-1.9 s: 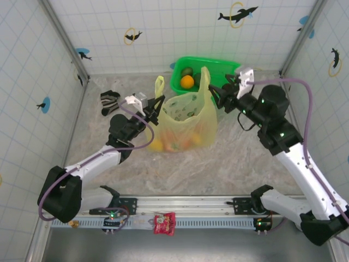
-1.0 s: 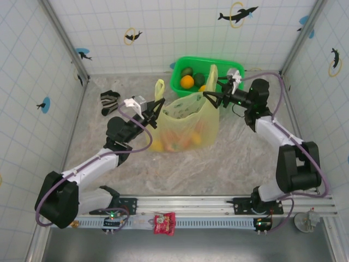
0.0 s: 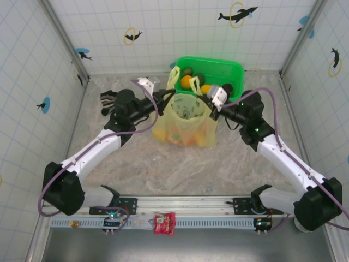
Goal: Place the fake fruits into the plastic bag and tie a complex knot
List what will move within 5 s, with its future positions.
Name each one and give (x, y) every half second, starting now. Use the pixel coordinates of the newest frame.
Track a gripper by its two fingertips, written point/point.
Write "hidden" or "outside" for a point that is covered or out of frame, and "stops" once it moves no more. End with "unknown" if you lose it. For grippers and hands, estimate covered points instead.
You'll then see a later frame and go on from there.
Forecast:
yellow plastic bag with fruits: (185, 118) (186, 129) (186, 132) stops
robot's left gripper: (175, 91)/(175, 91) (189, 106)/(189, 107) (190, 110)/(190, 110) (190, 111)/(190, 111) (189, 113)/(189, 113) (187, 111)/(190, 116) (187, 113)/(190, 119) (189, 116)/(189, 116) (188, 115)/(189, 118) (189, 117)/(189, 117) (189, 119)/(189, 119)
robot's right gripper: (198, 94)/(198, 94) (195, 110)/(195, 110) (192, 114)/(192, 114) (192, 112)/(192, 111) (193, 109)/(193, 109) (190, 112)/(190, 111) (188, 117)/(188, 117) (188, 117)/(188, 117) (188, 117)/(188, 117) (190, 116)/(190, 116) (195, 105)/(202, 93)

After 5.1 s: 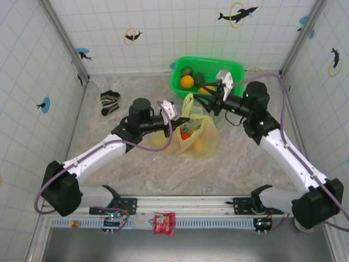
robot's right gripper: (194, 96)/(201, 86) (188, 97)/(189, 96) (191, 98)/(191, 98) (194, 131)/(194, 131) (195, 126)/(195, 125) (196, 127)/(196, 127) (193, 110)/(197, 104) (199, 115)/(204, 110) (201, 119)/(206, 113) (201, 120)/(204, 117) (202, 130)/(202, 130)

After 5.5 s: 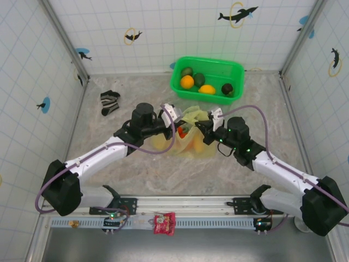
robot's left gripper: (187, 120)/(187, 120) (185, 118)/(186, 120) (186, 118)/(189, 124) (187, 115)/(191, 123) (185, 112)/(189, 119) (187, 117)/(187, 117) (187, 119)/(187, 119) (186, 119)/(186, 119) (187, 119)/(187, 119) (185, 116)/(186, 119) (184, 115)/(185, 117)
robot's right gripper: (196, 123)/(196, 122) (197, 121)/(197, 121) (197, 121)/(197, 121) (196, 121)/(196, 121) (190, 123)/(191, 122) (188, 127)/(195, 122) (192, 109)/(197, 103) (195, 119)/(199, 106) (193, 116)/(195, 105) (191, 113)/(191, 113) (192, 113)/(192, 112)

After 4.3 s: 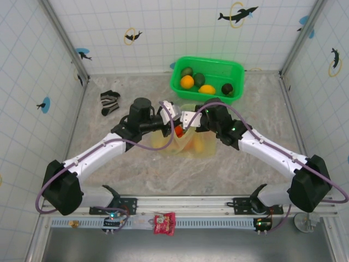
robot's right gripper: (190, 112)/(190, 112) (192, 112)/(192, 112) (192, 116)/(193, 112) (188, 117)/(189, 104) (184, 117)/(185, 105) (189, 120)/(191, 106) (189, 120)/(190, 107) (184, 117)/(184, 115) (185, 119)/(185, 112) (185, 120)/(185, 115) (186, 120)/(185, 115)

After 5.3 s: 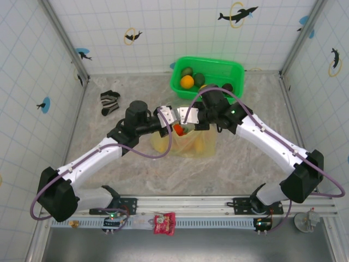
robot's left gripper: (183, 117)/(183, 118) (181, 115)/(184, 123) (172, 98)/(175, 108) (175, 105)/(178, 109) (181, 113)/(184, 120) (183, 112)/(186, 122) (182, 113)/(184, 119) (184, 116)/(184, 116) (182, 115)/(182, 115) stops
robot's right gripper: (186, 118)/(186, 118) (186, 114)/(186, 114) (185, 110)/(185, 110) (185, 112)/(185, 112) (184, 113)/(184, 113) (184, 113)/(184, 113) (184, 113)/(184, 113) (184, 113)/(184, 113) (187, 114)/(189, 108) (187, 134)/(190, 127) (179, 130)/(183, 122)

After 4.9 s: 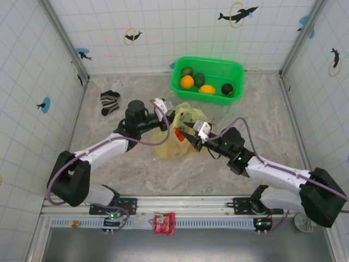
robot's left gripper: (182, 114)/(182, 114) (182, 114)/(182, 114) (182, 114)/(183, 114) (181, 113)/(181, 113) (173, 108)/(173, 108) (173, 107)/(173, 107) (174, 109)/(174, 109) (173, 110)/(173, 110) (165, 106)/(165, 106) (148, 106)/(148, 106) (146, 111)/(146, 111)
robot's right gripper: (179, 131)/(184, 123) (177, 130)/(181, 123) (175, 127)/(178, 121) (179, 123)/(179, 123) (193, 128)/(193, 128) (183, 136)/(188, 129) (174, 124)/(178, 118) (181, 120)/(181, 119) (201, 129)/(201, 129) (220, 131)/(220, 131) (227, 133)/(227, 133)

